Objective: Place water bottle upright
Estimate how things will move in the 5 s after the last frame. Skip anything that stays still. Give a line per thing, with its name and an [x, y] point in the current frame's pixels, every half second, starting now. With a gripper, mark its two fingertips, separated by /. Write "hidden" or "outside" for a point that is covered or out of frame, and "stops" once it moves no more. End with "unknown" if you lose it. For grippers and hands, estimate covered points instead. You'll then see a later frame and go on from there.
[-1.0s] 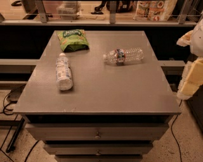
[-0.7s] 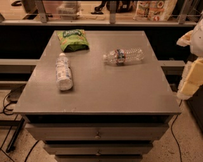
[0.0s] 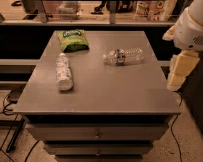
clear plastic water bottle: [124, 56] [124, 56] [124, 56] [124, 56] [124, 56] [124, 56] [124, 56] [124, 56] [124, 59] [122, 53] [123, 47]
robot gripper: [173, 88]/[170, 79] [160, 81]/[158, 73] [153, 76]/[150, 69] [148, 71]/[145, 63] [144, 65]/[141, 57] [141, 67]/[138, 56] [137, 69]/[134, 55] [134, 70]/[131, 55] [130, 68]/[128, 57] [128, 61]/[126, 53] [128, 55]/[126, 48]

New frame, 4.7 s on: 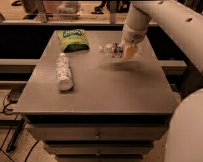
clear plastic water bottle: [121, 51] [124, 45] [126, 39] [129, 35] [134, 34] [139, 32] [143, 32] [143, 34] [139, 40] [137, 44] [134, 48]
robot gripper: [127, 59]/[125, 52] [128, 54]/[126, 46] [130, 49]/[127, 41] [131, 46]/[128, 38] [134, 47]/[131, 39] [135, 45]/[133, 37] [136, 45]/[135, 37] [135, 47]/[135, 39] [131, 51]/[132, 43] [129, 54]/[131, 46] [126, 58]/[128, 50]

